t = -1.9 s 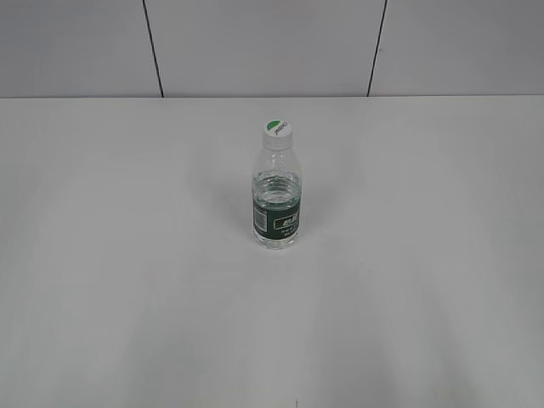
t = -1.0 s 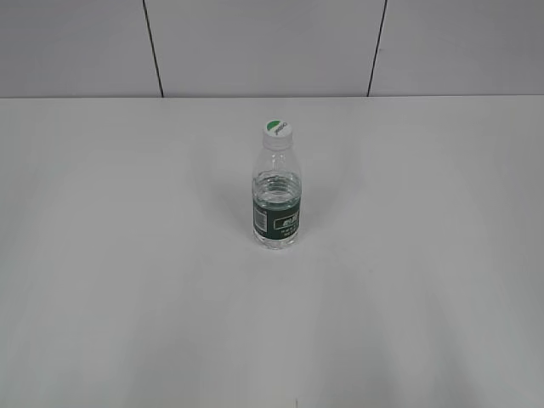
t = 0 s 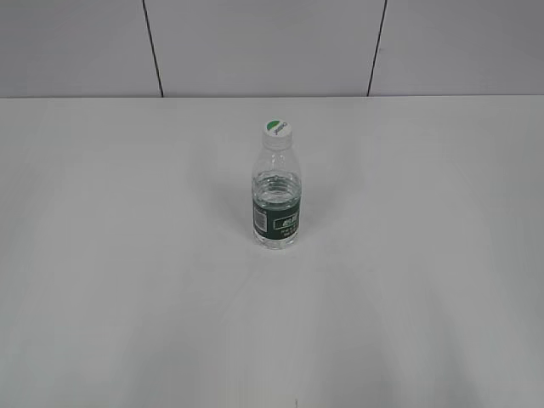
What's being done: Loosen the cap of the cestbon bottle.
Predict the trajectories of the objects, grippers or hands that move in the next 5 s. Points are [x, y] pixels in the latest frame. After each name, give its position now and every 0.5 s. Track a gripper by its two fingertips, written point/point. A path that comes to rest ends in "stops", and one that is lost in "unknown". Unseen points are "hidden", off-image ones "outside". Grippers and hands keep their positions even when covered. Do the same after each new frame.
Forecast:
white and green bottle cap: [277, 133] [277, 133] [277, 133] [277, 133] [277, 133] [277, 133] [277, 133] [278, 133] [289, 137] [290, 134] [287, 130]
robot's left gripper: outside outside outside outside outside [36, 112]/[71, 116] [132, 130]/[155, 147] [197, 157]/[206, 188] [264, 184]/[269, 222] [283, 185]/[292, 221] [292, 180]/[308, 212]

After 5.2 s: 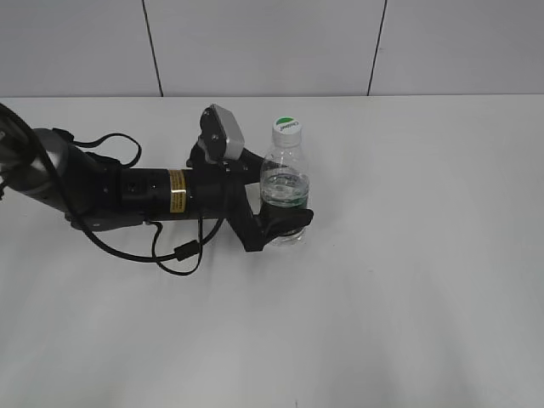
clear water bottle with green label: [285, 189] [285, 189] [286, 190] [286, 191] [287, 194] [289, 199] [291, 204] stops
white and green bottle cap: [287, 130] [288, 131] [288, 131] [288, 131] [289, 134] [291, 137] [293, 139] stops
robot's left gripper: [294, 181]/[310, 212] [295, 189]/[308, 214] [296, 192]/[307, 214] [297, 192]/[308, 214] [299, 196]/[309, 218] [302, 201]/[311, 224] [305, 212]/[313, 234] stops
robot's right gripper: outside outside outside outside outside outside [519, 87]/outside [389, 97]/[420, 93] [305, 111]/[336, 106] [281, 135]/[313, 130] [279, 142]/[310, 137]

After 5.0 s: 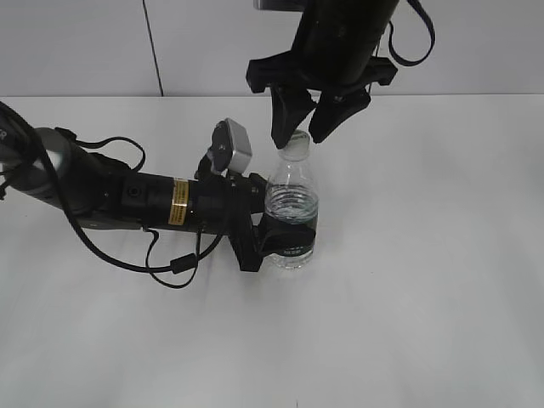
robot's right gripper: [279, 142]/[310, 137] [276, 153]/[304, 148] [280, 154]/[302, 147] [291, 157]/[297, 139] [300, 158]/[288, 138] [298, 156]/[286, 135] [283, 127]/[284, 88] [265, 103]/[313, 96] [270, 127]/[311, 126] [271, 138]/[313, 139] [274, 140]/[315, 140]

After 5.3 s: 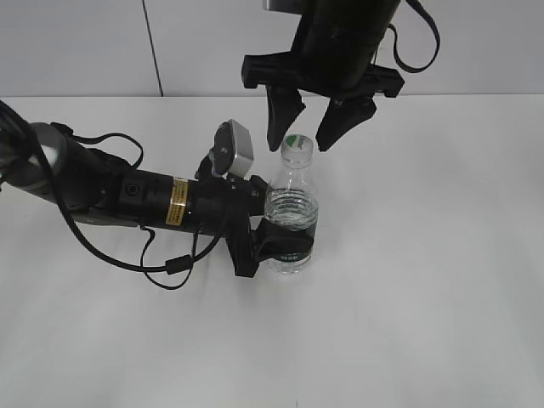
robot's right gripper: [274, 145]/[315, 145] [273, 148]/[314, 147] [280, 151]/[306, 150] [285, 157]/[300, 144] [302, 160]/[289, 139] [305, 159]/[287, 139] [308, 166]/[286, 133] [301, 140]/[292, 102] [277, 106]/[320, 100] [276, 125]/[321, 122] [272, 146]/[315, 143]

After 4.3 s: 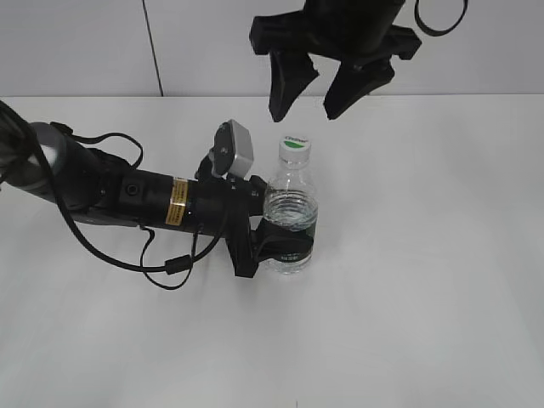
white and green bottle cap: [295, 148] [295, 148] [295, 148] [295, 148] [295, 148] [294, 146] [291, 142] [291, 121] [319, 96] [393, 105] [449, 149]
robot's right gripper: [278, 116]/[324, 113] [273, 141]/[317, 138] [272, 146]/[313, 143] [272, 151]/[313, 148] [280, 152]/[305, 149] [289, 159]/[294, 142] [298, 159]/[283, 140] [292, 131]/[276, 108] [314, 109]/[321, 90] [374, 86]/[395, 77] [437, 170]/[459, 165]

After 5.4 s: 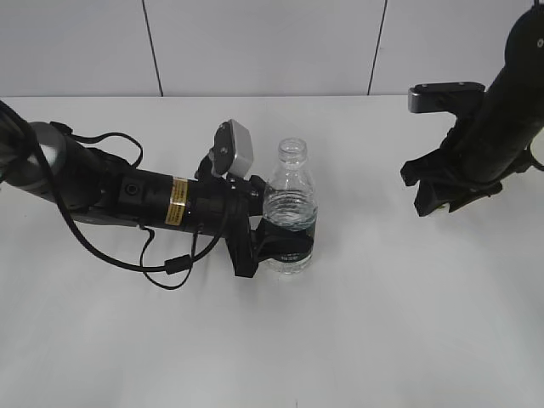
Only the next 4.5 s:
clear water bottle with green label: [291, 212] [290, 208] [288, 194] stops
white and green bottle cap: [437, 202] [417, 224] [414, 226] stops
robot's left gripper: [305, 217]/[311, 241] [305, 213]/[312, 237] [303, 196]/[312, 220] [299, 198]/[308, 222] [300, 189]/[313, 223] [274, 192]/[280, 227] [229, 190]/[231, 226] [117, 129]/[144, 158] [42, 131]/[83, 147] outside/[40, 189]
robot's right gripper: [421, 213]/[442, 208] [407, 225]/[426, 222] [404, 228]/[424, 225] [393, 233]/[435, 226] [395, 236]/[435, 229] [397, 220]/[438, 213] [395, 194]/[435, 188] [394, 163]/[435, 156] [400, 159]/[441, 149] [432, 112]/[476, 101]

